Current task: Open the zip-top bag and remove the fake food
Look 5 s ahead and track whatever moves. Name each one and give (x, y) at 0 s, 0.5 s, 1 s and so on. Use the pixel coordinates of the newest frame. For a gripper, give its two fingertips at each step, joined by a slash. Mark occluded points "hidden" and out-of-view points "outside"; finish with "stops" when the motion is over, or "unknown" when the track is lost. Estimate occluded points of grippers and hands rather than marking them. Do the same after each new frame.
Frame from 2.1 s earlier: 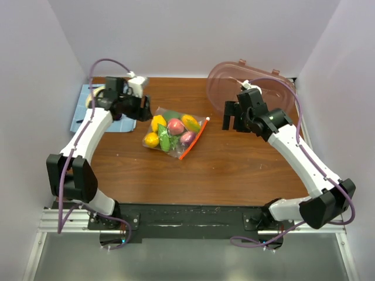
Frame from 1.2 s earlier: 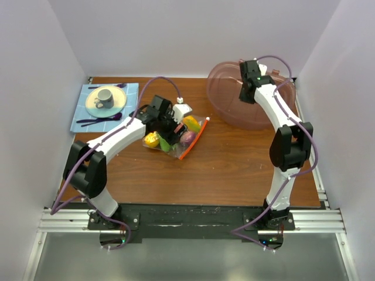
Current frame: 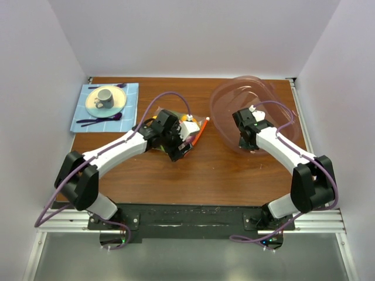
clear zip-top bag of fake food: (175, 132) (175, 132) (173, 127) (174, 129) (165, 147) (162, 158) (160, 156) (159, 156) (158, 158) (159, 159) (163, 159)
translucent pink plastic tub: (254, 115) (253, 115) (253, 117) (249, 131) (246, 137) stops
purple fake onion: (187, 138) hidden hidden (172, 130) (163, 147) (160, 156) stops
yellow-green fake mango: (190, 123) (190, 123) (189, 116) (184, 123) (177, 143) (177, 158) (177, 153) (176, 152) (175, 154) (175, 155) (179, 158)
robot's left gripper: (175, 142)/(183, 157) (174, 146)/(182, 161) (178, 142)/(178, 142) (152, 130)/(152, 130) (146, 143)/(146, 143) (144, 143)/(144, 143) (145, 145)/(145, 145) (145, 145)/(145, 145) (144, 148)/(144, 148) (144, 149)/(144, 149) (153, 142)/(155, 149)
robot's right gripper: (249, 148)/(249, 148) (249, 148)/(249, 148) (249, 152)/(249, 152) (232, 162)/(232, 162) (206, 136)/(217, 133) (173, 148)/(179, 139) (170, 157)/(173, 148) (173, 158)/(175, 154) (178, 155)/(183, 143) (174, 161)/(176, 155) (174, 157)/(174, 157)

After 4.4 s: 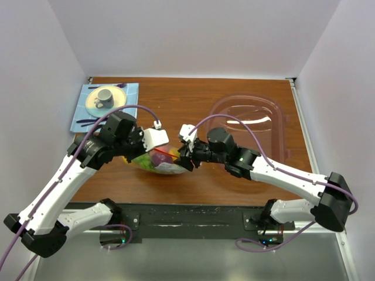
clear zip-top bag of fake food: (158, 159) (162, 159) (167, 159) (172, 161) (171, 164) (173, 164) (170, 168) (165, 166) (159, 163) (160, 159) (169, 168)
purple fake onion: (161, 159) (162, 157) (162, 155) (164, 154) (165, 155) (165, 158) (157, 163) (150, 162) (146, 159) (148, 160) (155, 167)
yellow-green fake mango: (175, 155) (178, 158) (182, 161) (185, 164) (185, 166) (185, 164) (183, 161) (179, 159) (175, 155) (173, 147) (179, 156)
robot's left gripper: (144, 149)/(144, 149) (148, 145)/(150, 151) (161, 141)/(163, 148) (150, 122)/(159, 146) (167, 134)/(171, 156) (169, 145)/(170, 154) (165, 153)/(165, 153) (158, 150)/(158, 150) (156, 148)/(156, 148) (156, 146)/(156, 146) (160, 153)/(161, 158)
robot's right gripper: (174, 162)/(178, 152) (174, 158)/(174, 158) (173, 156)/(173, 156) (175, 153)/(175, 153) (175, 155)/(175, 155) (176, 157)/(176, 157) (173, 154)/(180, 139) (190, 154)/(204, 137) (186, 157)/(199, 140) (182, 148)/(185, 143) (178, 152)/(178, 150)

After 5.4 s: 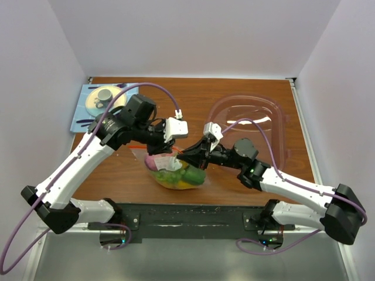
clear zip-top bag of fake food: (172, 167) (165, 167) (160, 169) (160, 168) (158, 172) (160, 169) (164, 170) (166, 171) stops
purple fake onion: (153, 162) (149, 166) (142, 170) (142, 170) (143, 174) (144, 172) (147, 172) stops
yellow-green fake mango: (182, 163) (178, 155) (172, 158) (172, 157) (172, 159) (174, 160) (175, 163) (176, 164) (176, 164) (176, 164) (177, 158)
robot's left gripper: (172, 147)/(173, 151) (169, 151)/(169, 151) (164, 154)/(164, 154) (164, 154)/(164, 154) (165, 156)/(165, 156) (166, 158)/(166, 158) (166, 157)/(166, 158) (178, 149)/(178, 155) (178, 154)/(178, 157) (178, 154)/(178, 155) (168, 155)/(168, 156)
robot's right gripper: (177, 156)/(177, 155) (179, 158)/(188, 137) (178, 166)/(185, 147) (176, 169)/(179, 148) (172, 168)/(173, 152) (173, 165)/(175, 151) (173, 160)/(173, 158) (172, 160)/(173, 158) (172, 160)/(172, 158) (172, 161)/(172, 158) (179, 150)/(179, 150)

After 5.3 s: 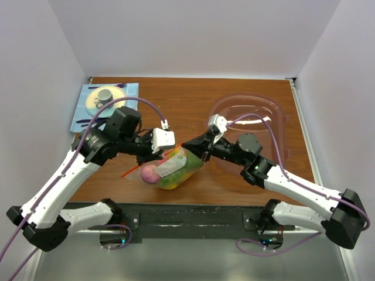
clear zip-top bag of fake food: (168, 167) (172, 155) (172, 151) (176, 157) (182, 157) (180, 157) (180, 156) (180, 156) (179, 157) (179, 158) (179, 163)
purple fake onion: (150, 174) (156, 163) (158, 159) (168, 165) (170, 159) (170, 160) (170, 159) (170, 159) (170, 159) (169, 159) (174, 170)
yellow-green fake mango: (178, 155) (183, 144) (184, 143) (188, 154) (196, 163) (191, 157) (192, 155) hidden hidden hidden hidden
robot's left gripper: (163, 156)/(163, 157) (143, 152)/(143, 153) (139, 156)/(139, 157) (149, 160)/(150, 161) (154, 154)/(154, 155) (153, 156)/(154, 157) (154, 157)/(154, 157) (154, 157)/(154, 158) (154, 158)/(154, 159) (155, 158)/(155, 159) (152, 132)/(160, 149)
robot's right gripper: (182, 143)/(182, 143) (199, 128)/(199, 128) (191, 133)/(191, 133) (194, 145)/(207, 136) (170, 160)/(170, 160) (173, 163)/(173, 163) (183, 162)/(183, 161) (176, 162)/(176, 162) (180, 157)/(187, 156) (167, 161)/(187, 157) (179, 169)/(199, 162)

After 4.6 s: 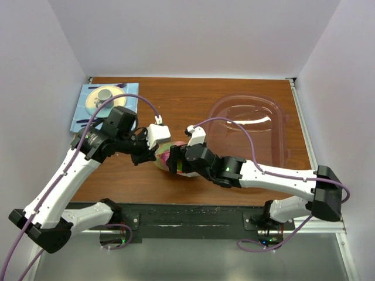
clear zip-top bag of fake food: (179, 159) (180, 164) (181, 169) (182, 171) (181, 171) (181, 171) (181, 171) (183, 172) stops
purple fake onion: (169, 159) (176, 173) (179, 179) (180, 179) (180, 178) (180, 178) (181, 178) (184, 180) (186, 182) stops
robot's left gripper: (156, 157)/(156, 158) (152, 126)/(162, 145) (154, 132)/(162, 140) (164, 137)/(171, 144) (164, 152)/(165, 153) (158, 157)/(158, 157) (162, 142)/(166, 147) (170, 157)/(170, 157) (150, 149)/(150, 149) (148, 154)/(153, 160) (158, 153)/(162, 157)
robot's right gripper: (167, 162)/(187, 157) (182, 171)/(202, 165) (188, 185)/(207, 178) (182, 189)/(201, 180) (176, 191)/(193, 182) (177, 190)/(189, 183) (180, 190)/(192, 184) (186, 193)/(197, 187) (187, 193)/(198, 187) (187, 195)/(198, 189) (186, 196)/(197, 190)

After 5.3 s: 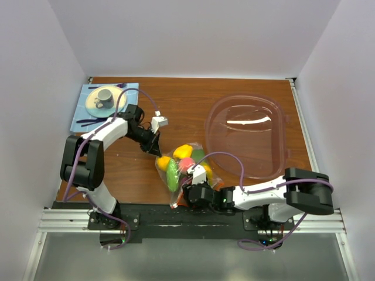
clear zip-top bag of fake food: (186, 173) (163, 163) (166, 165) (164, 165) stops
purple fake onion: (187, 183) (190, 183) (220, 139) (236, 133) (251, 126) (236, 144) (244, 142) stops
yellow-green fake mango: (206, 170) (182, 163) (179, 167) (178, 167) (177, 167) (175, 167) (174, 169) (173, 175) (176, 188) (175, 193) hidden
robot's left gripper: (162, 156)/(162, 156) (135, 150)/(135, 150) (132, 157)/(132, 157) stops
robot's right gripper: (185, 197)/(196, 191) (188, 195)/(198, 188) (214, 150)/(227, 148) (214, 145)/(236, 143) (195, 161)/(195, 161) (175, 180)/(186, 171) (169, 171)/(185, 158) (166, 174)/(182, 162) (166, 184)/(182, 172) (166, 185)/(181, 173) (168, 186)/(184, 171)

